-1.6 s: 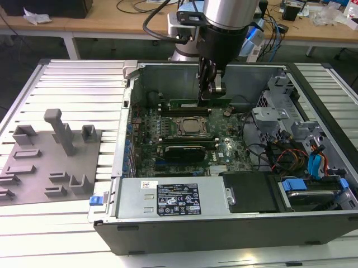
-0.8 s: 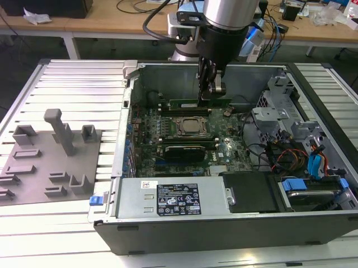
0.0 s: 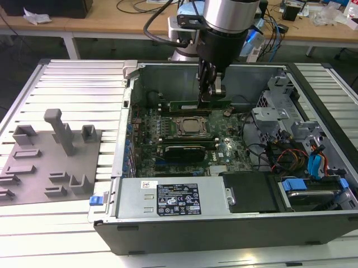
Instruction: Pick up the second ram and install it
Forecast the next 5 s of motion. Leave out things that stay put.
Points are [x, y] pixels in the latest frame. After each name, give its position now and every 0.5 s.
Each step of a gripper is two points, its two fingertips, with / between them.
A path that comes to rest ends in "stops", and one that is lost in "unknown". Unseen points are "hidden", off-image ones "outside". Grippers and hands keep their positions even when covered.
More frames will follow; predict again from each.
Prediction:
green RAM module: [200, 105] [201, 108] [202, 111] [202, 113] [202, 114] [202, 116] [202, 118] [201, 119] [201, 121] [201, 122] [200, 124]
black robot gripper: [204, 106]/[204, 102] [204, 109]/[205, 105] [205, 112]/[205, 108] [205, 114]/[206, 110] [205, 115]/[206, 112] [205, 117]/[205, 113] [204, 119]/[205, 115] [204, 120]/[205, 117] [204, 122]/[204, 118] [204, 123]/[204, 119] [203, 125]/[204, 121]

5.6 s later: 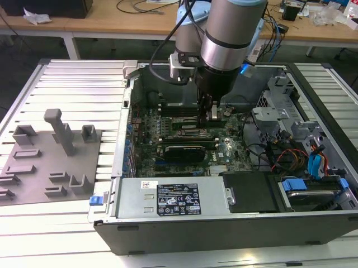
green RAM module: [199, 126] [197, 127] [196, 128] [195, 130] [194, 132] [194, 134] [192, 136] stops
black robot gripper: [201, 127]/[202, 123] [200, 128]/[201, 124] [199, 129]/[199, 125] [198, 131]/[198, 127] [197, 133]/[197, 129] [196, 135]/[196, 131] [194, 136]/[195, 132] [192, 136]/[193, 132] stops

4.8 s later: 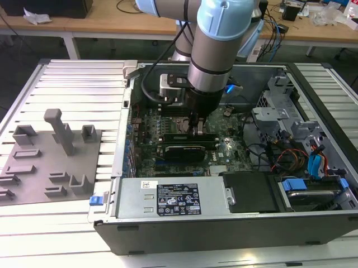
black robot gripper: [191, 137]/[192, 134] [191, 137]/[192, 134] [191, 137]/[192, 134] [191, 138]/[192, 134] [192, 134]/[192, 130] [192, 129]/[193, 125] [193, 124]/[193, 120] [198, 126]/[198, 122] [203, 130]/[204, 126] [209, 134]/[210, 130] [207, 134]/[207, 131]

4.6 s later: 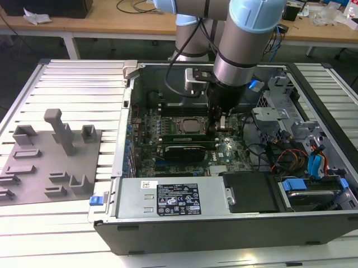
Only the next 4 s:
black robot gripper: [210, 135]/[211, 131] [206, 134]/[207, 131] [202, 134]/[202, 131] [198, 134]/[198, 131] [192, 134]/[192, 131] [181, 136]/[181, 132] [176, 137]/[177, 134] [178, 135]/[179, 132] [186, 133]/[187, 130]

